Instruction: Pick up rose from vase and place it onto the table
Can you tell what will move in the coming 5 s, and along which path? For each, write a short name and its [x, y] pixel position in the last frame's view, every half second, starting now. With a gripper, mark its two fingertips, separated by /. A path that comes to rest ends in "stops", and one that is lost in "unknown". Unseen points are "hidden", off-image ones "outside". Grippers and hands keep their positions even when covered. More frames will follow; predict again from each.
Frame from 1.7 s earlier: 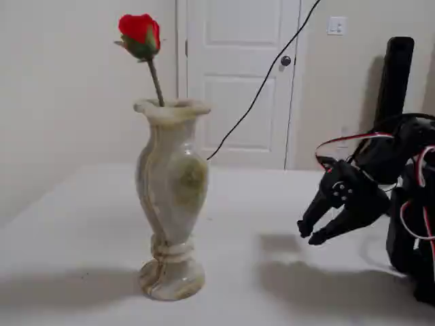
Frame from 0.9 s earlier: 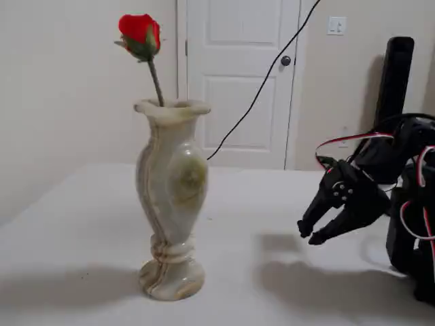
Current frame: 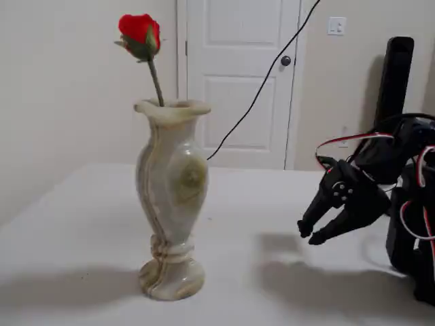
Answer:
red rose with green stem: [157, 92] [157, 92] [157, 92] [157, 92] [157, 92] [158, 93] [160, 93] [161, 94] [172, 80] [203, 37] [258, 14]
gripper: [309, 241]/[307, 239] [309, 241]/[307, 239] [309, 241]/[307, 239] [309, 241]/[307, 239] [295, 199]/[292, 198] [269, 95]/[261, 91] [213, 65]/[201, 56] [160, 75]/[144, 66] [148, 78]/[146, 77] outside outside

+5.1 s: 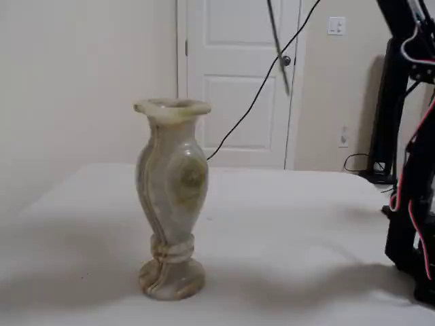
red rose with green stem: [271, 14] [262, 98] [247, 130] [231, 162] [216, 194] [220, 214] [221, 219] stops
gripper: outside [245, 76]/[245, 76] [218, 103]/[218, 103] [204, 134]/[204, 134] [199, 176]/[199, 176] [198, 207]/[198, 207] [203, 214]/[179, 223] [202, 204]/[169, 215] [199, 191]/[193, 193] [189, 120]/[188, 119] [229, 22]/[229, 22]

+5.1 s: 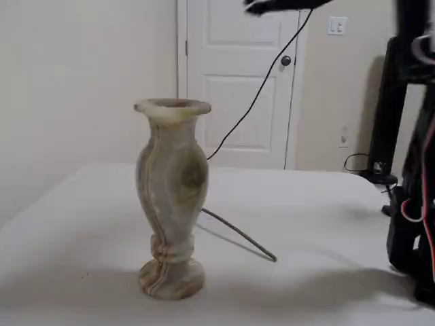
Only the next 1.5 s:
gripper: [248, 10]/[248, 9] [310, 29]/[310, 29] [337, 74]/[337, 74] [316, 122]/[316, 122]

